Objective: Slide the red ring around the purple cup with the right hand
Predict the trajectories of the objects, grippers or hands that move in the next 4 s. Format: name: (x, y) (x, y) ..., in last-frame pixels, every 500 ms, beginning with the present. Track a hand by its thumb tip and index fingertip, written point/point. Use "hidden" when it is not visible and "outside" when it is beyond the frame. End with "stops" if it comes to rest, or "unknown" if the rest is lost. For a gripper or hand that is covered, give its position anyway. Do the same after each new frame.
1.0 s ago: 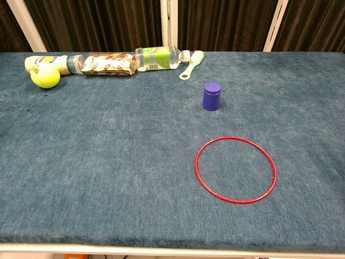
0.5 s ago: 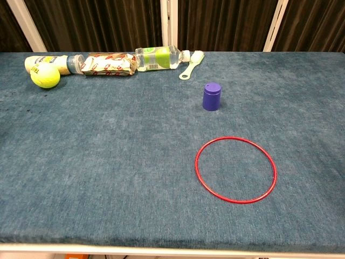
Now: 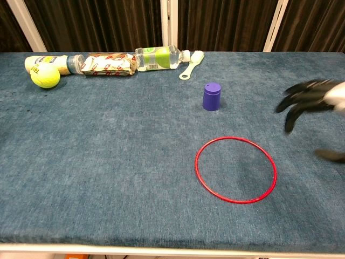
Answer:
red ring: (236, 169) (236, 169) (239, 169) (245, 160) (250, 132) (244, 93) (221, 85) (210, 105) (209, 109)
black and white robot hand: (316, 153)/(288, 131) (293, 175)/(274, 162) (283, 183)/(274, 177) (284, 174)/(280, 171) (289, 145)/(286, 143) (281, 105)/(277, 102) (250, 93)/(247, 91) (257, 105)/(240, 63) outside

